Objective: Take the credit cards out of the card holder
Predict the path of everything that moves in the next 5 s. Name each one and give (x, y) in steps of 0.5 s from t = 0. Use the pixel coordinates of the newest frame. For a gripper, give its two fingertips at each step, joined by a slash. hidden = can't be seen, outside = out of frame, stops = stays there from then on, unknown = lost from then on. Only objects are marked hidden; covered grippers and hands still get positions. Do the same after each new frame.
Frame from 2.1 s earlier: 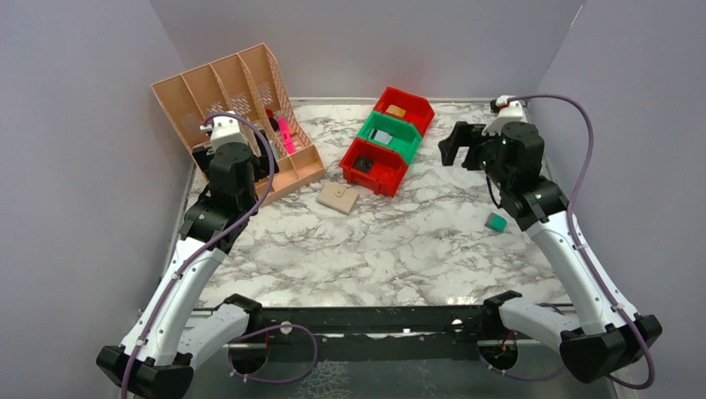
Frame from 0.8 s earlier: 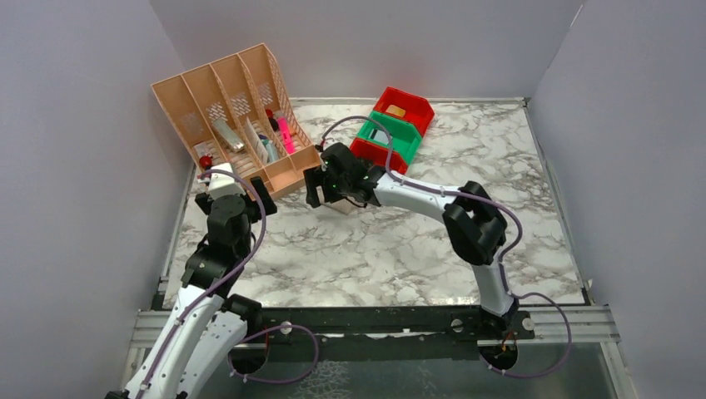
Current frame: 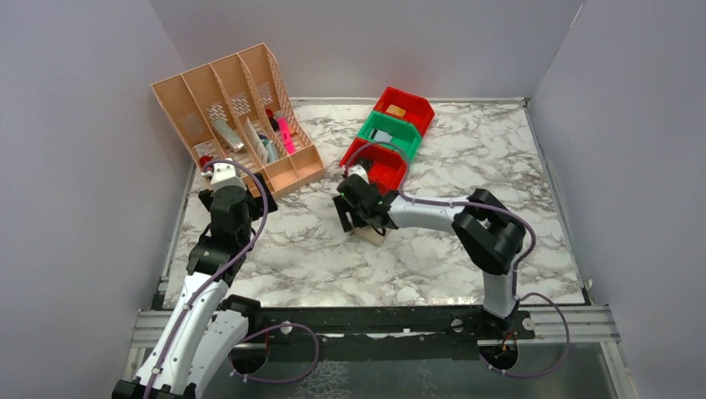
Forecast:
tan card holder: (370, 229) (425, 273) stops
joined red and green bins: (387, 141) (387, 141) (387, 141) (387, 141) (387, 141) (388, 145) (393, 161) (389, 178) (382, 188) stops
robot's right gripper: (346, 223)/(369, 214) (401, 249)/(430, 248) (405, 174)/(438, 176) (380, 148)/(409, 144) (376, 156)/(402, 148) (377, 164)/(402, 157) (381, 184)/(404, 180) (368, 206)/(388, 203) (349, 238)/(368, 233) (351, 219)/(374, 212) (350, 216)/(373, 209)

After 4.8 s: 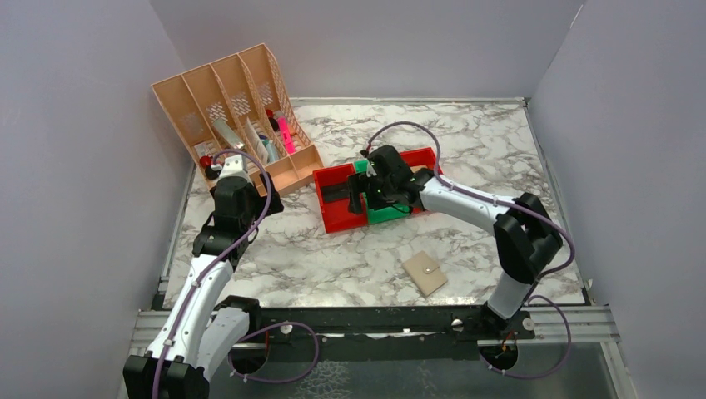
tan card holder: (425, 273) (425, 273) (425, 273) (425, 273) (425, 273) (425, 273) (425, 273) (425, 273) (425, 273) (425, 273) (406, 270)
robot's left gripper: (245, 201)/(277, 193) (245, 201)/(277, 193) (258, 202)/(287, 195) (267, 204)/(294, 198) (263, 204)/(292, 198) (268, 201)/(296, 196) (307, 199)/(331, 195) (324, 199)/(345, 198) (318, 199)/(342, 198) (301, 193)/(329, 191) (306, 202)/(332, 200)
robot's right gripper: (349, 210)/(373, 202) (348, 222)/(370, 216) (343, 218)/(365, 216) (353, 200)/(374, 202) (357, 186)/(380, 190) (386, 188)/(415, 190) (435, 184)/(463, 194) (422, 185)/(449, 192) (434, 181)/(463, 189) (424, 245)/(446, 252) (413, 266)/(438, 270)

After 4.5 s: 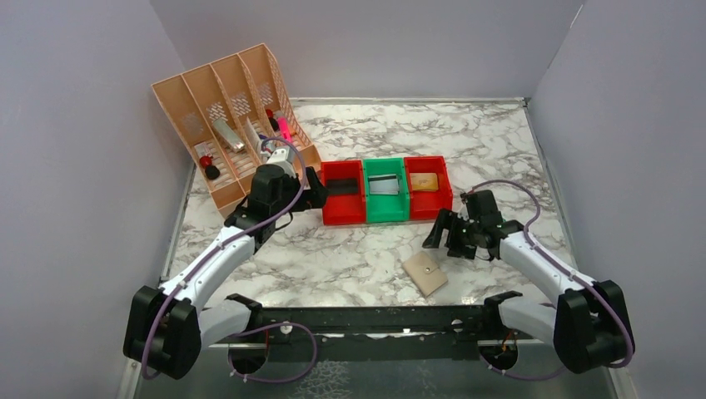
tan card holder: (425, 273) (405, 270) (386, 266) (371, 263) stops
robot's left gripper: (301, 193)/(329, 191) (306, 202)/(332, 200) (313, 210)/(335, 210) (325, 231)/(344, 231) (329, 240)/(345, 239) (330, 240)/(344, 239) (338, 248)/(350, 248) (340, 252)/(352, 253) stops
robot's right gripper: (424, 245)/(446, 253) (413, 266)/(438, 270) (387, 266)/(402, 268) (370, 249)/(389, 250) (362, 251)/(376, 248) (366, 261)/(378, 257) (373, 259)/(377, 258) (378, 256)/(384, 255) (386, 254)/(395, 252) (386, 252)/(389, 251) (391, 252)/(392, 252)

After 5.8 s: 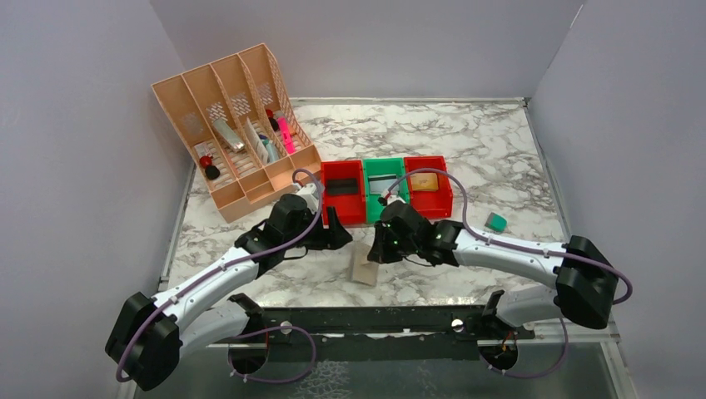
tan card holder: (365, 263) (370, 265) (380, 267) stops
robot's left gripper: (333, 237)/(352, 238) (335, 242)/(352, 242) (351, 244)/(365, 246) (363, 260)/(377, 263) (364, 263)/(377, 267) (365, 262)/(379, 266) (362, 262)/(376, 266) (372, 265)/(385, 269) (380, 265)/(394, 267) (381, 265)/(395, 267) (389, 267)/(403, 270)
robot's right gripper: (370, 257)/(370, 257) (402, 258)/(402, 258) (415, 267)/(416, 267) (415, 269)/(415, 269) (412, 268)/(413, 268) (411, 268)/(411, 268) (410, 268)/(411, 268) (410, 267)/(411, 268) (406, 267)/(410, 268) (411, 265)/(421, 268) (407, 260)/(412, 262)

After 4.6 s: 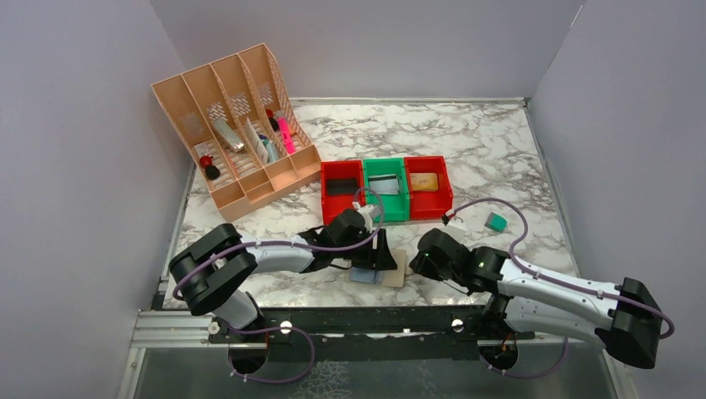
robot's left gripper: (382, 265)/(397, 267) (391, 270)/(405, 273) (402, 274)/(414, 277) (380, 252)/(394, 256) (333, 231)/(348, 231) (304, 228)/(324, 223) (297, 227)/(316, 221) (301, 231)/(321, 225) (324, 234)/(342, 232) (354, 247)/(369, 250) (362, 251)/(378, 255)
robot's right gripper: (412, 264)/(419, 266) (410, 259)/(415, 260) (419, 258)/(424, 260) (407, 254)/(412, 255) (368, 263)/(377, 261) (352, 268)/(373, 263) (359, 265)/(370, 263) (369, 264)/(369, 264) (376, 261)/(376, 261) (391, 264)/(394, 264) (411, 262)/(420, 264)

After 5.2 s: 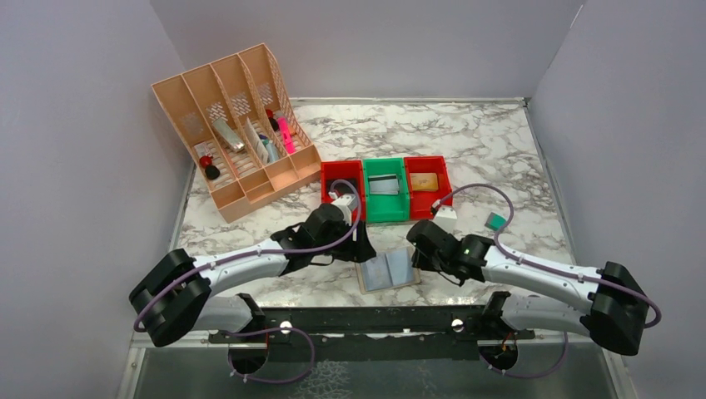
robot's left gripper: (360, 251)/(376, 254) (339, 241)/(360, 243) (310, 233)/(332, 229) (308, 233)/(331, 229) (310, 236)/(333, 233) (312, 235)/(334, 231) (312, 235)/(335, 231) (318, 236)/(340, 233) (337, 240)/(355, 239) (353, 243)/(369, 244) (370, 248)/(384, 250)
robot's right gripper: (414, 257)/(423, 259) (382, 256)/(393, 255) (362, 271)/(381, 266) (371, 270)/(372, 270) (374, 269)/(374, 269) (365, 273)/(382, 268) (372, 272)/(375, 271) (375, 269)/(375, 269) (371, 265)/(371, 265) (380, 258)/(380, 258) (391, 256)/(393, 256)

